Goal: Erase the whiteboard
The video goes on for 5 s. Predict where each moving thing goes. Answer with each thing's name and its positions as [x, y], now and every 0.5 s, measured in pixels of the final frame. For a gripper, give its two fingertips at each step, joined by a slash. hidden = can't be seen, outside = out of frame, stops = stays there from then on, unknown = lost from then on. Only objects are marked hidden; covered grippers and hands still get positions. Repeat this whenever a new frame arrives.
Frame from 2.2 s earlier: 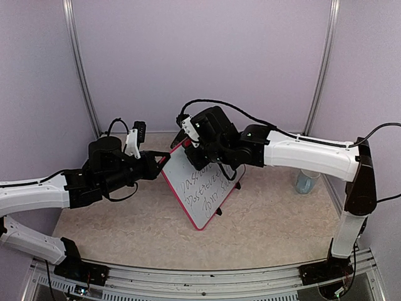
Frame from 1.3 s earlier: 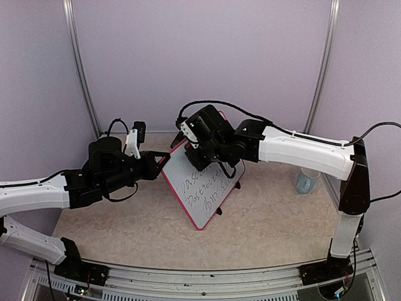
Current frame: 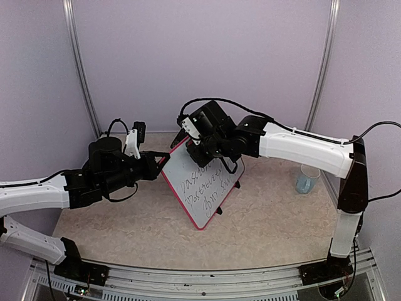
red and black eraser: [195, 151] [201, 159] [199, 153] [196, 145] [196, 144] [196, 144] [198, 144] [199, 145] [201, 146] [201, 146] [198, 139]
robot's left gripper: [167, 156]/[169, 156] [167, 156]/[169, 156] [167, 156]/[169, 156] [167, 156]/[169, 156] [167, 156]/[168, 156] [166, 156]/[168, 156] [166, 157]/[168, 156] [166, 157]/[168, 157] [166, 157]/[167, 157] [167, 157]/[168, 156] [169, 157]/[178, 158]
robot's right gripper: [192, 152]/[199, 146] [199, 159]/[206, 154] [195, 150]/[201, 145] [196, 151]/[202, 146] [198, 154]/[204, 149] [193, 144]/[199, 139] [200, 154]/[207, 149] [195, 142]/[202, 137] [201, 153]/[207, 148] [196, 141]/[203, 137] [194, 143]/[201, 138]

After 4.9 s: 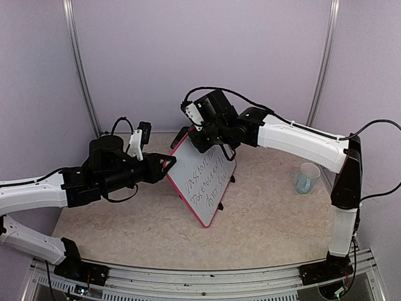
red and black eraser: [197, 137] [199, 143] [209, 142] [219, 140] [222, 139] [220, 139] [206, 146] [199, 148] [197, 144] [202, 147] [203, 147]
robot's left gripper: [168, 159]/[175, 159] [165, 152]/[176, 152] [175, 142]/[188, 141] [177, 146]/[188, 146] [183, 143]/[187, 143] [184, 142]/[186, 142] [184, 145]/[185, 145] [180, 146]/[182, 146] stops
robot's right gripper: [194, 138]/[200, 133] [196, 145]/[203, 141] [206, 145]/[213, 140] [215, 141]/[222, 137] [220, 137]/[227, 133] [218, 138]/[225, 134] [204, 146]/[211, 142] [198, 148]/[205, 143] [198, 146]/[204, 141] [193, 139]/[200, 134] [204, 152]/[211, 147]

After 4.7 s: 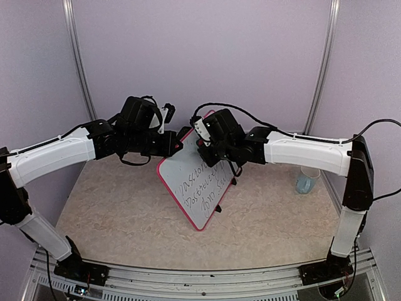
red and black eraser: [205, 150] [202, 143] [202, 141] [204, 145] [203, 139] [206, 144] [204, 136] [202, 132] [204, 133] [205, 133] [209, 144]
robot's right gripper: [202, 150]/[209, 145] [199, 144]/[205, 139] [196, 141]/[203, 136] [203, 150]/[209, 145] [199, 137]/[205, 133] [205, 148]/[211, 143] [199, 133]/[206, 128] [201, 139]/[208, 135] [206, 146]/[213, 142] [201, 133]/[208, 129] [207, 147]/[213, 143]

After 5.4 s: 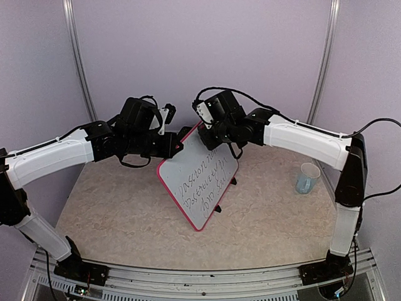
red and black eraser: [206, 135] [208, 140] [208, 138] [207, 135] [209, 140] [206, 133] [209, 137] [209, 135] [207, 129] [213, 140] [210, 132]
robot's right gripper: [203, 136]/[209, 131] [205, 141]/[212, 137] [207, 142]/[213, 138] [202, 133]/[209, 129] [208, 144]/[215, 140] [203, 133]/[210, 129] [207, 140]/[213, 136] [207, 138]/[214, 134] [204, 131]/[211, 127] [211, 141]/[217, 138] [206, 127]/[213, 123]

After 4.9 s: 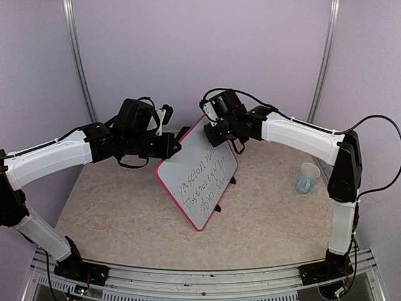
red and black eraser: [211, 133] [209, 128] [214, 134] [213, 131] [212, 127] [217, 124] [221, 131] [218, 147] [210, 163] [201, 179] [195, 184]
robot's left gripper: [178, 148]/[180, 148] [179, 147]/[180, 148] [178, 147]/[180, 148] [178, 148]/[180, 148] [178, 148]/[180, 148] [179, 148]/[180, 148] [180, 149]/[186, 150] [168, 138]/[181, 139] [166, 154]/[180, 155] [159, 152]/[173, 152] [160, 157]/[173, 157]
robot's right gripper: [209, 135]/[215, 131] [206, 128]/[212, 125] [212, 135]/[218, 132] [210, 133]/[216, 129] [208, 127]/[215, 124] [216, 124]/[223, 122] [221, 134]/[227, 131] [212, 153]/[219, 149] [199, 182]/[206, 177] [196, 185]/[203, 180] [189, 182]/[196, 177]

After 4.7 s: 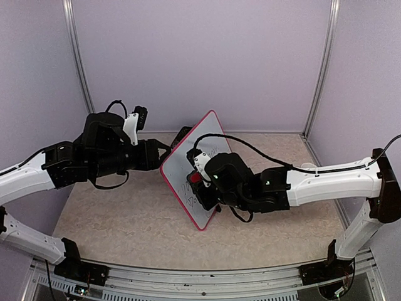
red and black eraser: [198, 186] [192, 184] [187, 194] [185, 198] [185, 199] [188, 204] [184, 196] [186, 197] [186, 192] [190, 190] [189, 188]
robot's left gripper: [155, 150]/[170, 149] [160, 158]/[172, 159] [167, 162]/[171, 162] stops
robot's right gripper: [193, 185]/[200, 180] [187, 183]/[194, 178] [182, 192]/[189, 187] [180, 193]/[187, 187] [180, 190]/[187, 184] [184, 195]/[191, 190] [176, 180]/[184, 174] [184, 190]/[191, 185] [180, 181]/[187, 176] [182, 181]/[189, 176] [188, 182]/[194, 177]

